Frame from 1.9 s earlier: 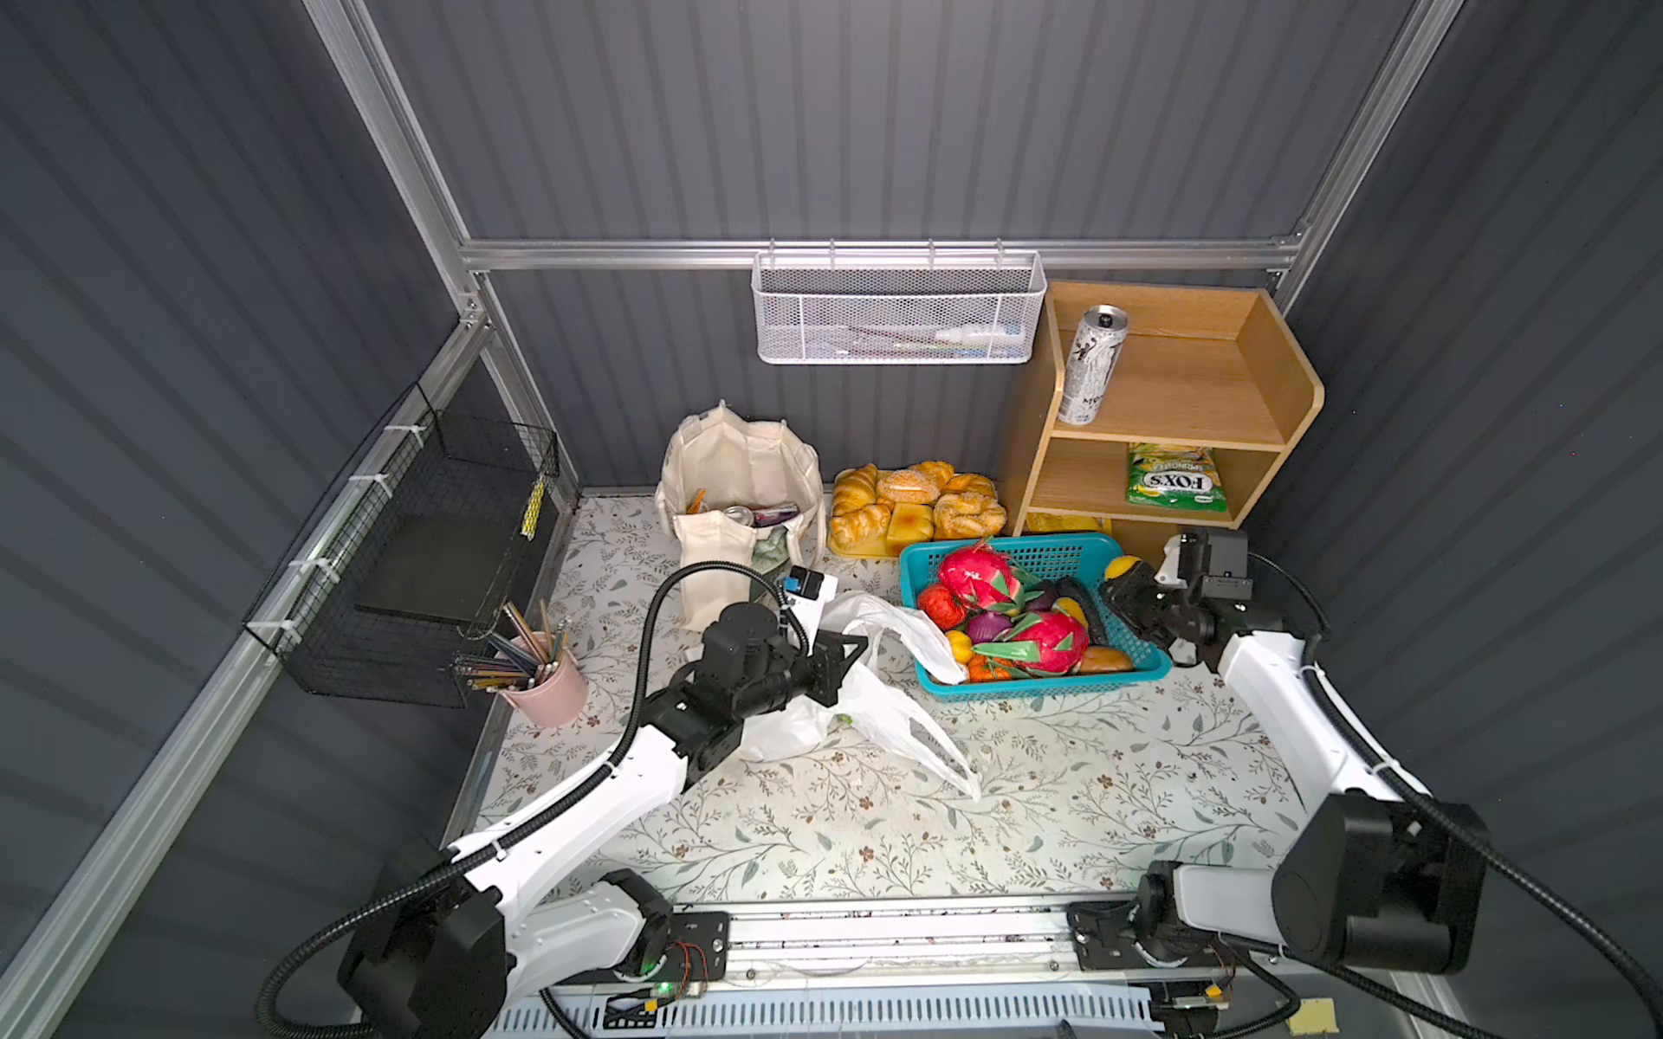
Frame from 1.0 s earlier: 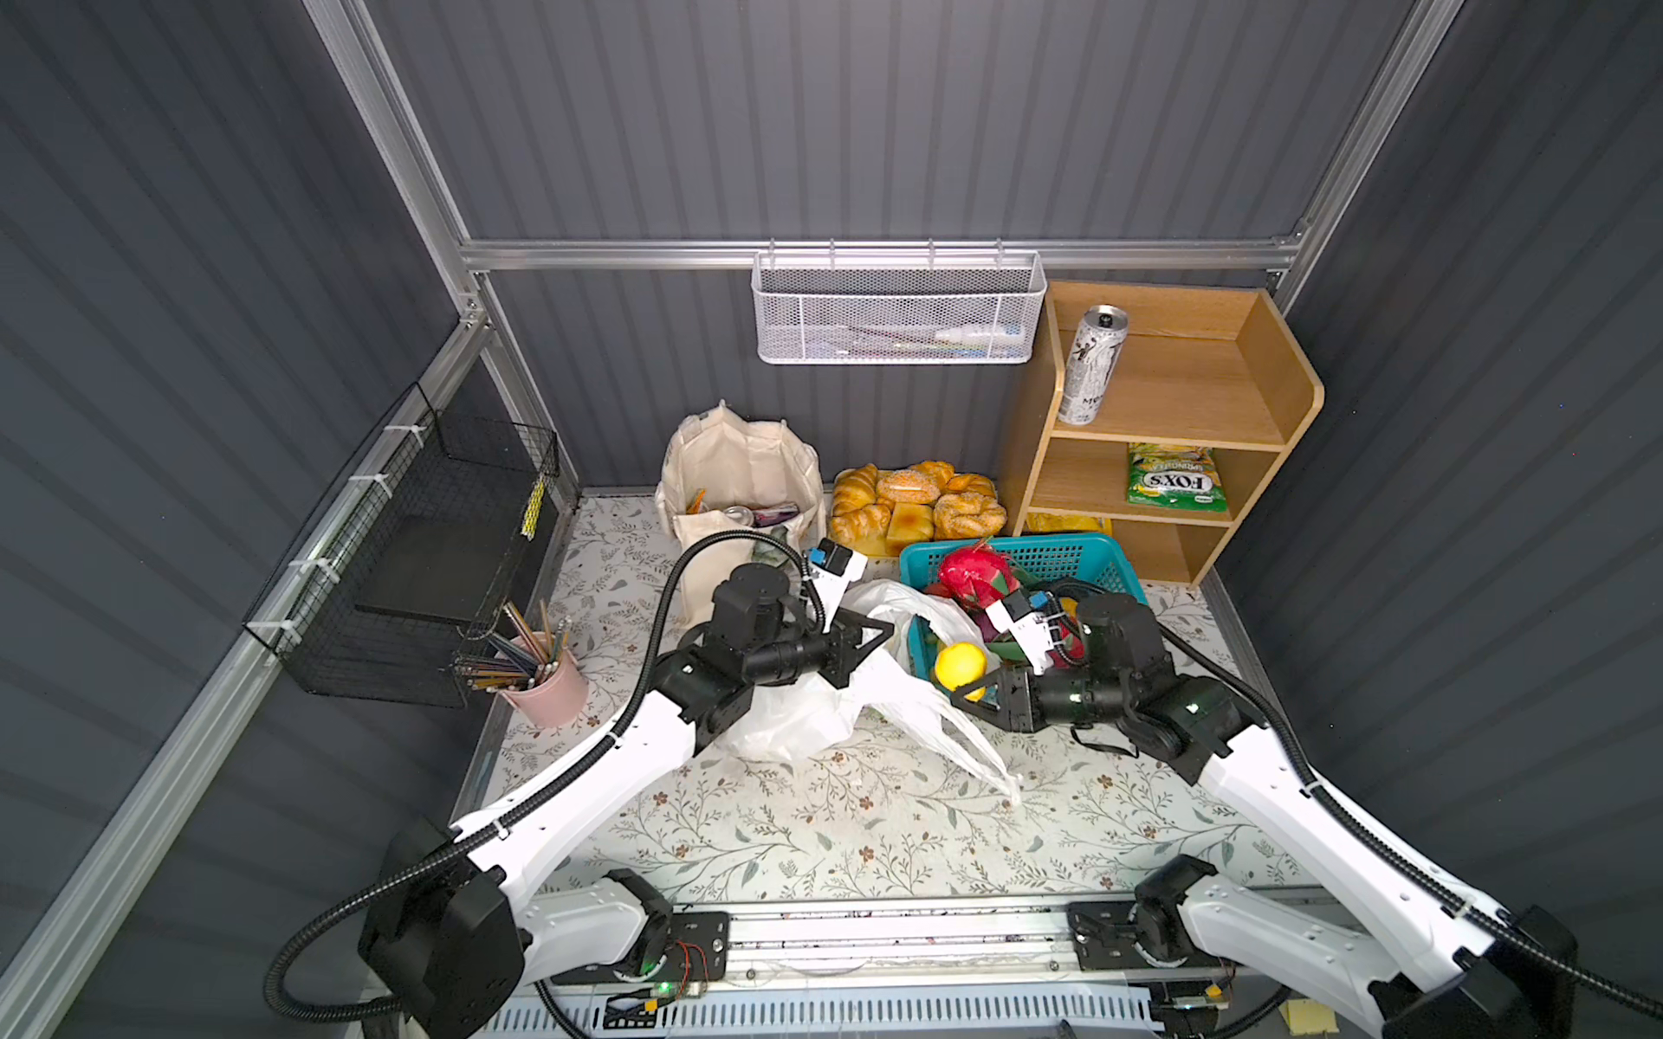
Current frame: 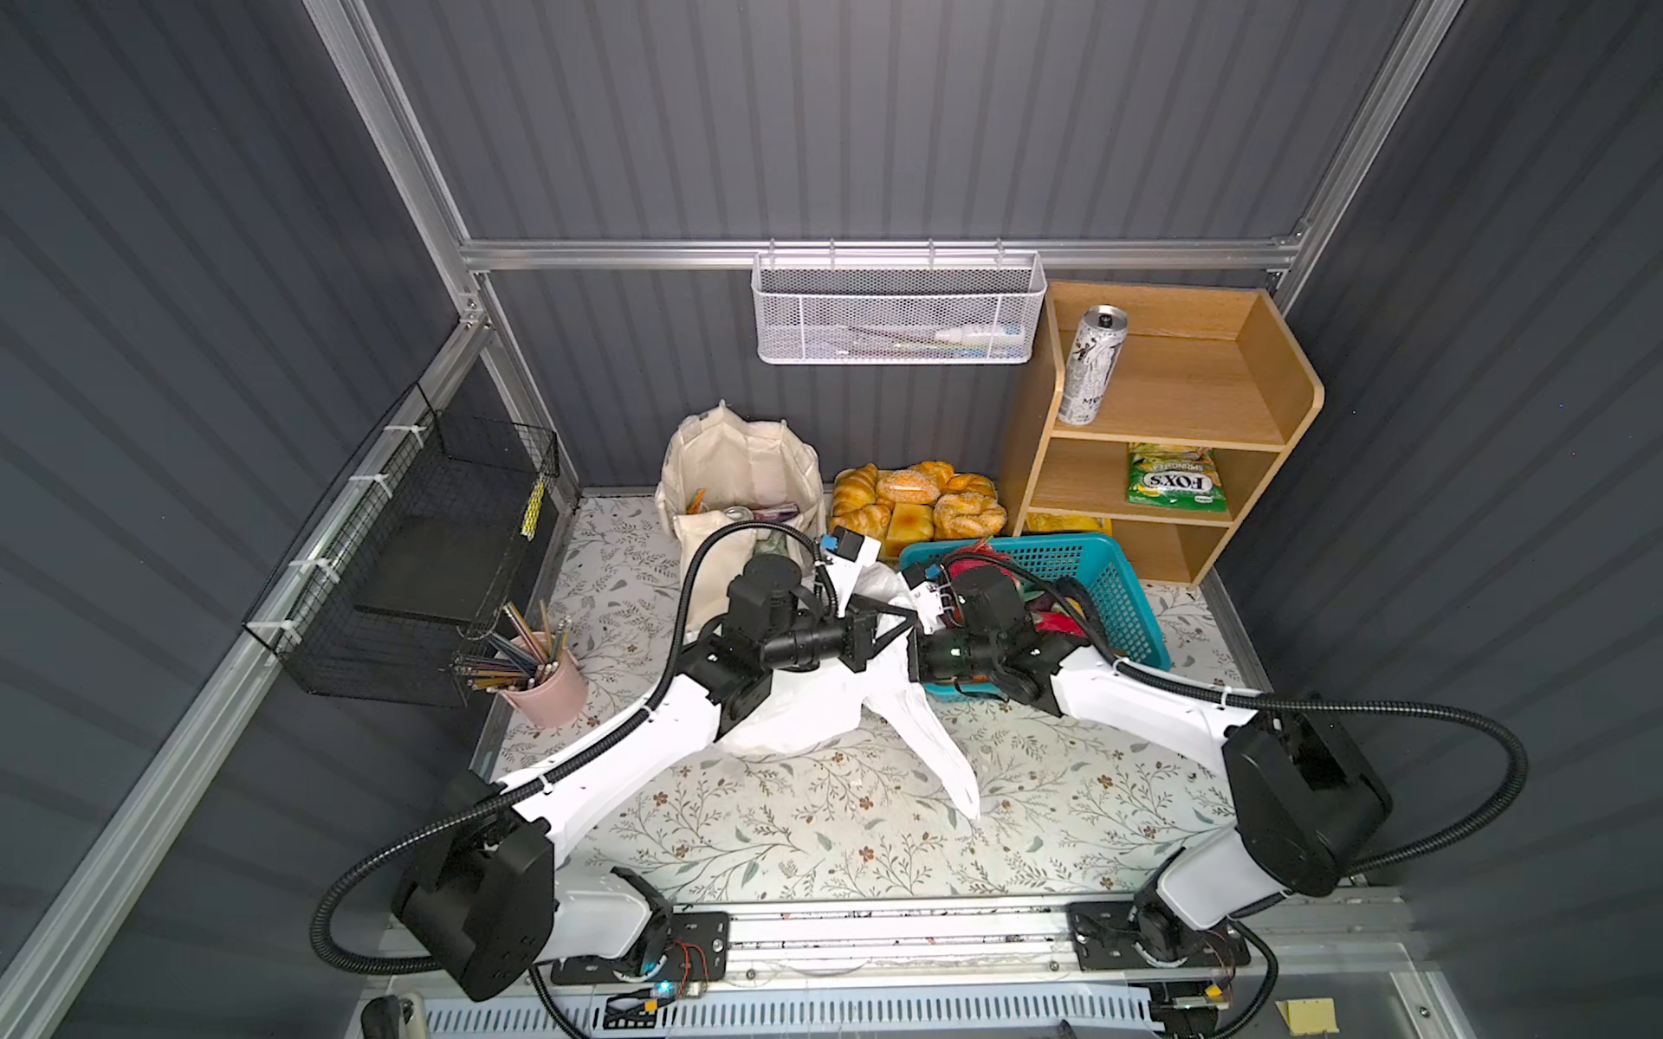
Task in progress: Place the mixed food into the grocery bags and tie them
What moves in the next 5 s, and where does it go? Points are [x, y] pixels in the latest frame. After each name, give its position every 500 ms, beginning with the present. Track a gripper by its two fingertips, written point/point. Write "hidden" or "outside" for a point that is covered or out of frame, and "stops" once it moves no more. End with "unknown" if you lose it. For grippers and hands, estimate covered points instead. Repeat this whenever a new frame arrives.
yellow lemon: hidden hidden [948, 649] hidden [956, 644] [956, 648] [956, 655] [961, 652] [973, 622] [972, 611] [933, 668]
robot's left gripper: [918, 618]/[918, 618] [909, 603]/[909, 603] [895, 630]/[896, 630] [876, 625]/[876, 625] [853, 629]/[853, 629] [851, 634]/[851, 634] [850, 634]/[851, 634] [851, 634]/[851, 634] [852, 635]/[852, 635] [853, 634]/[854, 634] [869, 632]/[869, 633]
robot's right gripper: [857, 659]/[871, 659] [886, 631]/[919, 629] [926, 617]/[965, 617] [967, 603]/[1005, 605] [962, 619]/[991, 623] [946, 648]/[981, 646] [932, 654]/[973, 647] [949, 654]/[977, 647] [963, 621]/[992, 619] [981, 617]/[1008, 618] [921, 671]/[943, 671]

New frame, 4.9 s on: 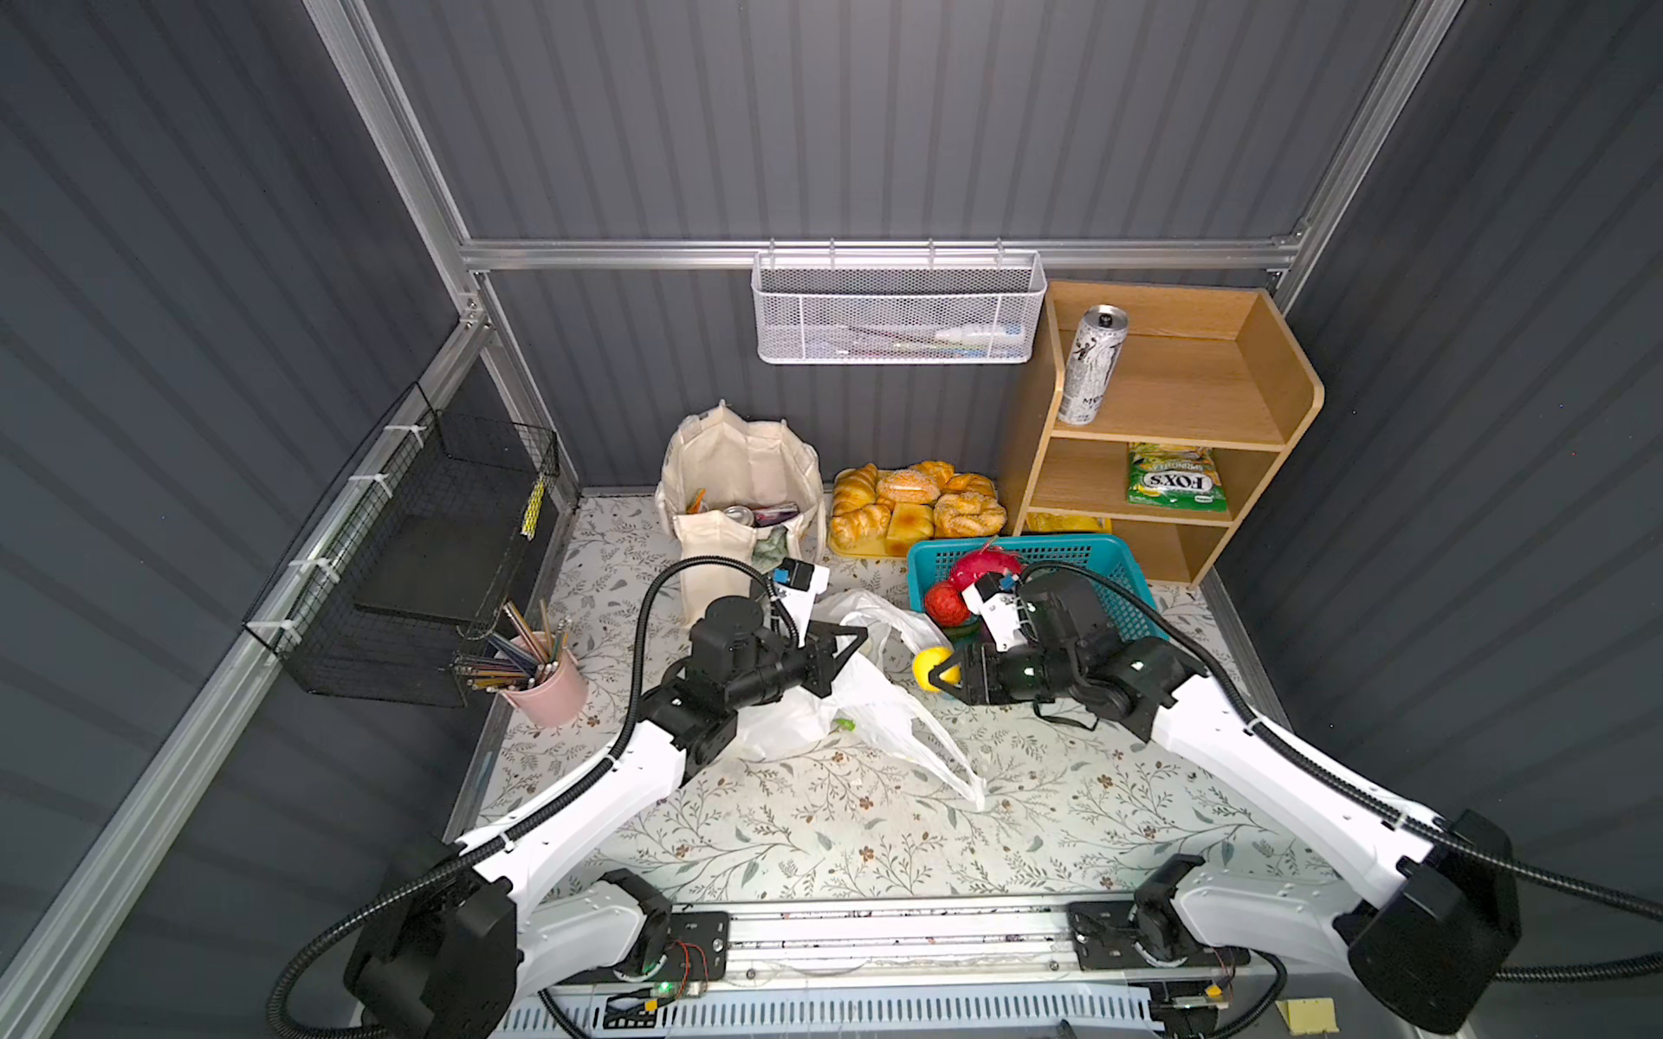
white plastic grocery bag: [847, 691] [842, 686] [838, 681] [851, 677] [860, 670] [864, 664] [865, 662] [865, 662] [854, 659] [844, 669] [859, 699]
robot's left gripper: [865, 633]/[865, 633] [880, 623]/[880, 623] [893, 611]/[893, 611] [876, 588]/[877, 588] [870, 605]/[871, 605] [871, 605]/[872, 605] [871, 606]/[872, 606] [872, 606]/[872, 606] [873, 606]/[873, 606] [787, 537]/[837, 546] [799, 528]/[845, 562]
robot's right gripper: [933, 677]/[956, 676] [882, 658]/[902, 658] [846, 656]/[869, 660] [865, 636]/[900, 637] [925, 629]/[963, 631] [942, 640]/[983, 644] [946, 665]/[985, 667] [976, 738]/[1015, 743] [981, 725]/[988, 726] [963, 624]/[964, 624] [910, 576]/[912, 576]

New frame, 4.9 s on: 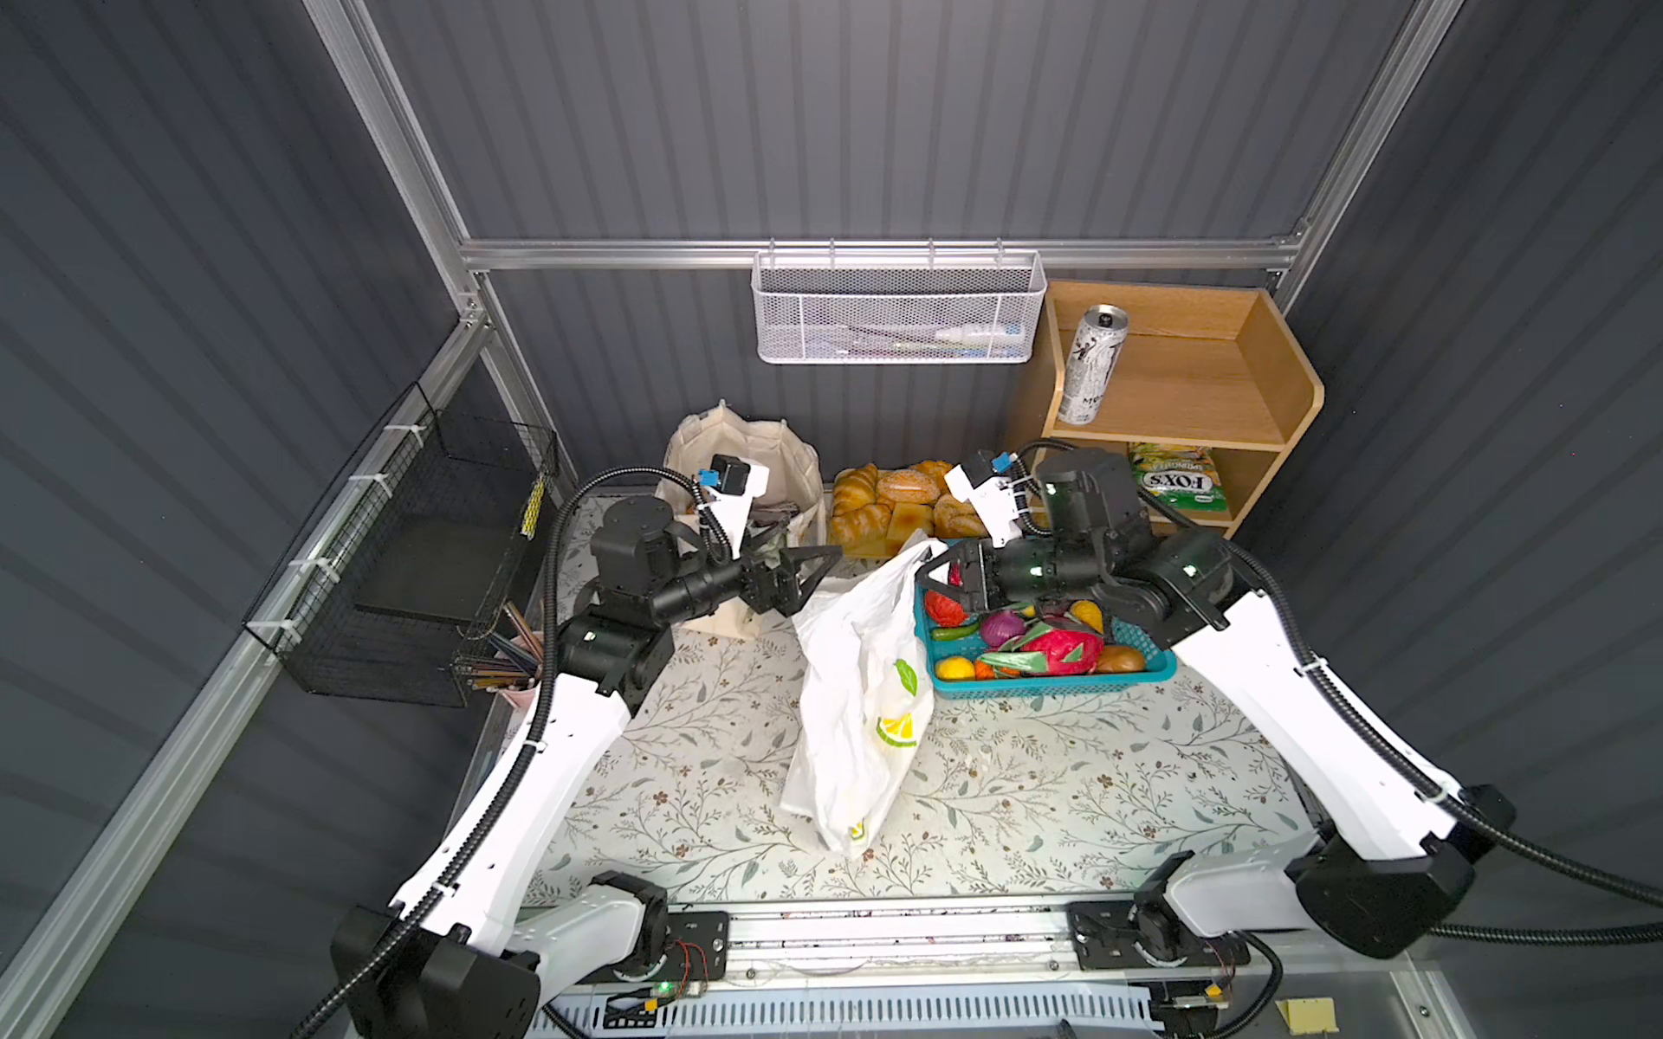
white plastic grocery bag: [860, 699] [853, 699] [848, 700] [855, 690] [868, 672] [881, 684] [886, 696] [881, 681] [855, 652] [828, 630] [849, 640]
robot's left gripper: [790, 520]/[839, 551] [846, 551]/[892, 591] [876, 558]/[923, 597] [867, 573]/[895, 587] [879, 577]/[879, 577] [892, 596]/[892, 596] [900, 605]/[901, 606] [901, 605]/[901, 605] [809, 538]/[809, 538] [795, 538]/[795, 538] [843, 552]/[843, 552]
robot's right gripper: [917, 577]/[919, 577] [894, 576]/[896, 576] [896, 571]/[898, 571] [911, 560]/[913, 559] [945, 542]/[978, 544] [918, 536]/[958, 541] [912, 522]/[953, 527] [907, 512]/[908, 512] [936, 490]/[938, 490] [887, 563]/[889, 563] [896, 556]/[898, 555]

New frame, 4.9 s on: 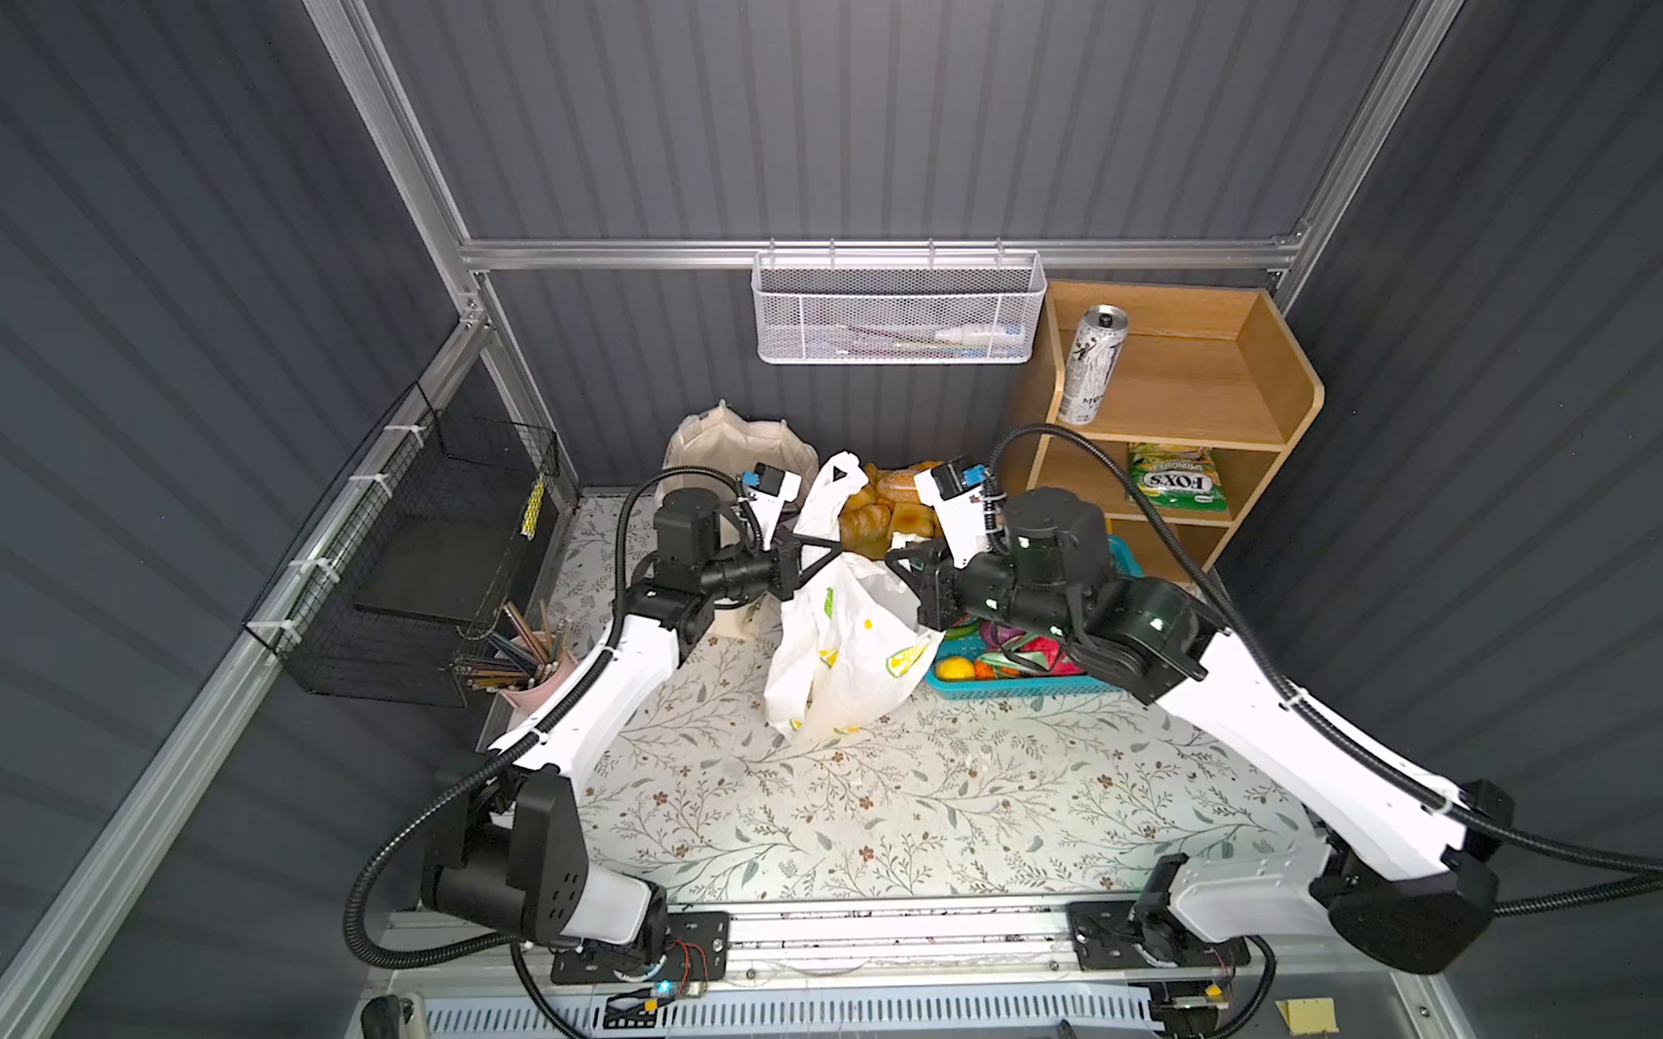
robot's left gripper: [840, 548]/[840, 548] [855, 571]/[855, 571] [864, 574]/[864, 574] [865, 580]/[866, 586] [864, 588]/[865, 598] [867, 586]/[868, 596] [866, 576]/[866, 576] [867, 570]/[867, 570] [868, 576]/[869, 577] [870, 579]/[870, 579] [832, 538]/[832, 538]
robot's right gripper: [887, 558]/[889, 557] [870, 580]/[872, 579] [860, 560]/[863, 558] [846, 559]/[848, 557] [845, 558]/[847, 557] [829, 563]/[832, 561] [817, 570]/[834, 562] [868, 552]/[912, 530] [926, 596]/[973, 574] [886, 545]/[913, 532] [927, 521]/[929, 521]

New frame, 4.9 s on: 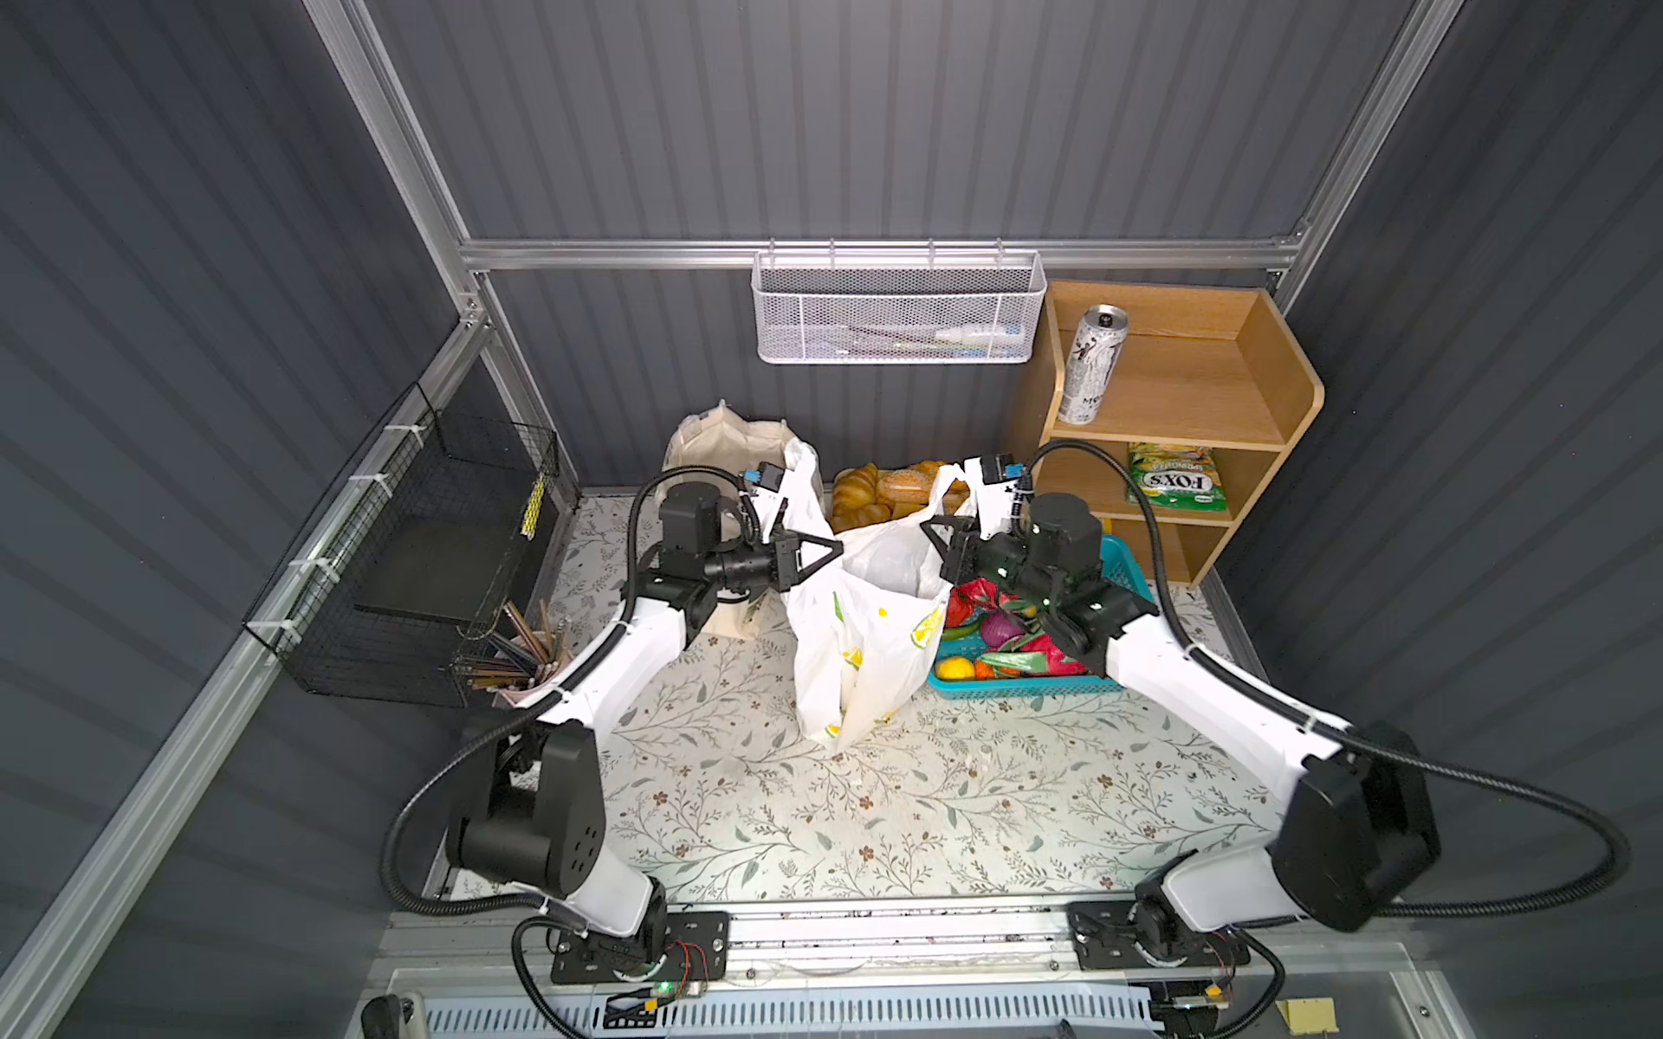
white plastic grocery bag: [863, 613] [842, 603] [863, 642] [864, 619] [866, 628] [867, 664] [866, 669] [861, 629] [860, 606] [860, 609] [841, 627]
robot's left gripper: [843, 549]/[843, 549] [851, 531]/[851, 531] [868, 572]/[868, 573] [864, 571]/[864, 571] [900, 561]/[900, 561] [891, 609]/[891, 609] [893, 613]/[893, 613] [889, 572]/[889, 573] [896, 547]/[903, 565] [903, 566]/[903, 587] [876, 569]/[877, 590]
robot's right gripper: [920, 522]/[922, 522] [910, 556]/[913, 555] [890, 547]/[936, 522] [926, 515]/[929, 513] [881, 502]/[883, 500] [871, 522]/[873, 520] [894, 529]/[896, 527] [900, 525]/[902, 524] [897, 522]/[899, 520] [882, 525]/[884, 523] [871, 553]/[873, 551]

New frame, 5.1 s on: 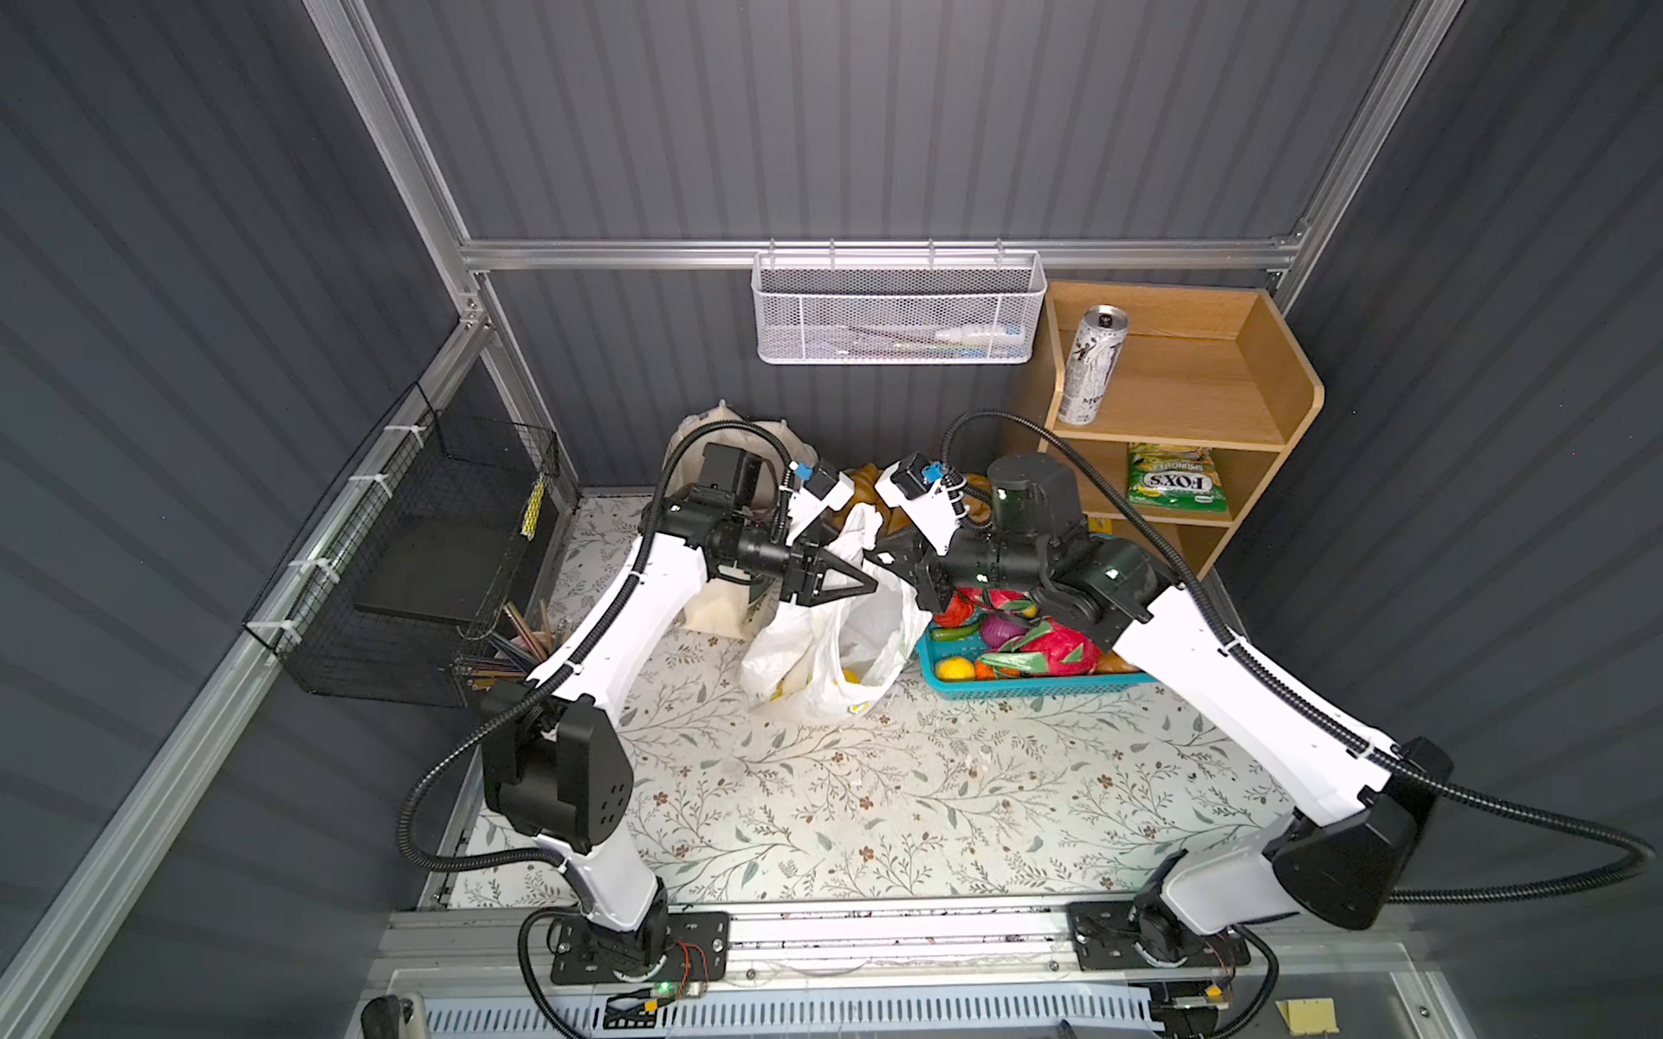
robot's left gripper: [875, 565]/[876, 587] [877, 572]/[877, 576] [878, 571]/[878, 572] [879, 569]/[879, 570] [879, 570]/[879, 571] [871, 556]/[872, 561] [873, 548]/[873, 549] [876, 545]/[876, 546] [868, 541]/[868, 545] [843, 563]/[852, 580] [842, 551]/[856, 575]
robot's right gripper: [865, 554]/[867, 552] [846, 548]/[847, 545] [870, 550]/[897, 516] [855, 522]/[886, 490] [850, 501]/[852, 499] [907, 494]/[909, 494] [908, 529]/[910, 528] [904, 585]/[905, 584] [877, 576]/[879, 575] [880, 590]/[882, 590] [881, 595]/[883, 594]

